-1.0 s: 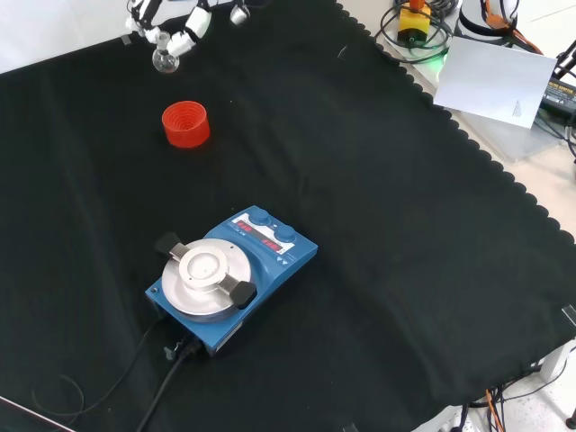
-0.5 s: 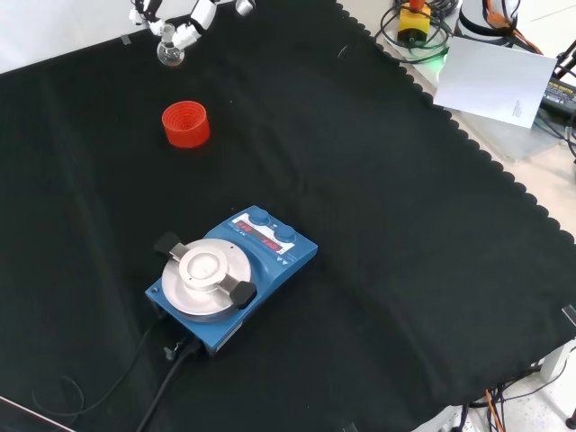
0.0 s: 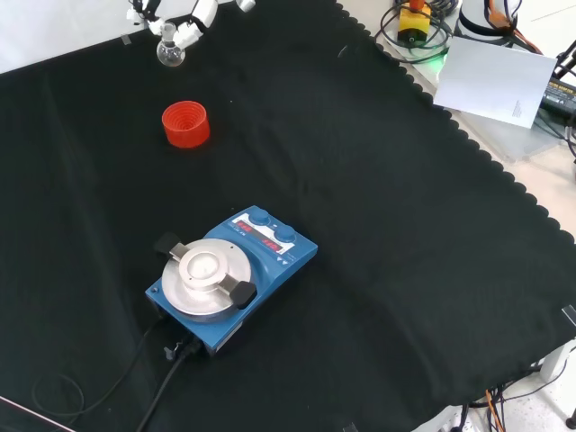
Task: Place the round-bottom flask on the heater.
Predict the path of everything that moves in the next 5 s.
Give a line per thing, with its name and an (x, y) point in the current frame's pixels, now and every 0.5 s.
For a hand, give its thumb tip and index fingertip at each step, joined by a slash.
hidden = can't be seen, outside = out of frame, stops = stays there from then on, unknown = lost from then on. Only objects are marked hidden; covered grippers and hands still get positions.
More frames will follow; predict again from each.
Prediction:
clear glass round-bottom flask: (170, 48) (171, 64) (172, 82) (180, 107) (187, 133) (190, 156) (190, 178) (191, 200) (193, 214) (197, 224) (200, 232)
white five-fingered robot hand: (178, 42)/(159, 31) (180, 57)/(160, 46) (184, 73)/(161, 64) (192, 98)/(168, 91) (201, 123)/(175, 118) (204, 146)/(177, 141) (204, 168)/(177, 165) (204, 189)/(177, 188) (206, 204)/(179, 203) (210, 214)/(183, 213) (212, 222)/(185, 223)

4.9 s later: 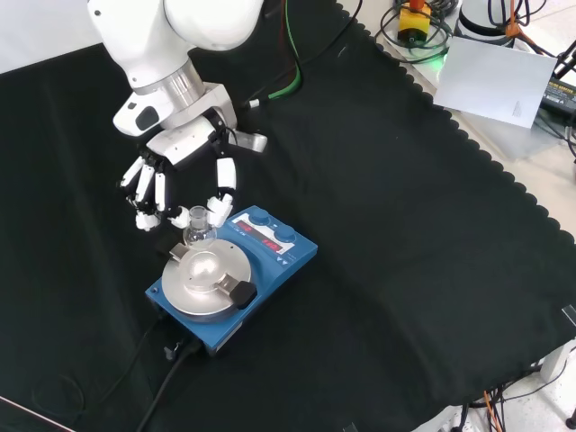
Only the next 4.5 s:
clear glass round-bottom flask: (200, 231) (199, 237) (199, 242) (200, 247) (201, 252) (202, 256) (203, 259) stops
white five-fingered robot hand: (212, 221)/(185, 221) (211, 227)/(185, 227) (212, 232)/(186, 233) (213, 237)/(186, 238) (213, 242)/(186, 244) (215, 245)/(188, 247) (216, 248)/(190, 250) (213, 250)/(187, 252) (210, 249)/(185, 254) (215, 241)/(168, 253)

